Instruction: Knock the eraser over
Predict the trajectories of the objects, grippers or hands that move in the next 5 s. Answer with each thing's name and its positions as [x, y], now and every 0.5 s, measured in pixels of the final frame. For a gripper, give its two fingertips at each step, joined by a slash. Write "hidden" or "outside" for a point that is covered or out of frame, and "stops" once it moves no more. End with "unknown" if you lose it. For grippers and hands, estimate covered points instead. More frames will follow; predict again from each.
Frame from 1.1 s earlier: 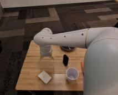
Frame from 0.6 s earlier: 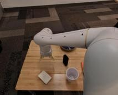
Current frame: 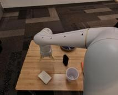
robot's right gripper: [42, 62]/[53, 61] [42, 62]/[53, 61] [42, 62]/[53, 61] [42, 62]/[53, 61] [42, 62]/[53, 61] [42, 62]/[53, 61] [42, 62]/[53, 61] [42, 62]/[53, 61] [42, 62]/[53, 61] [42, 62]/[54, 61] [45, 63]/[56, 62]

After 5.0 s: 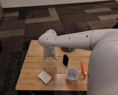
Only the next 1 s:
robot's right gripper: [45, 63]/[56, 62] [48, 63]/[59, 62] [50, 62]/[61, 61]

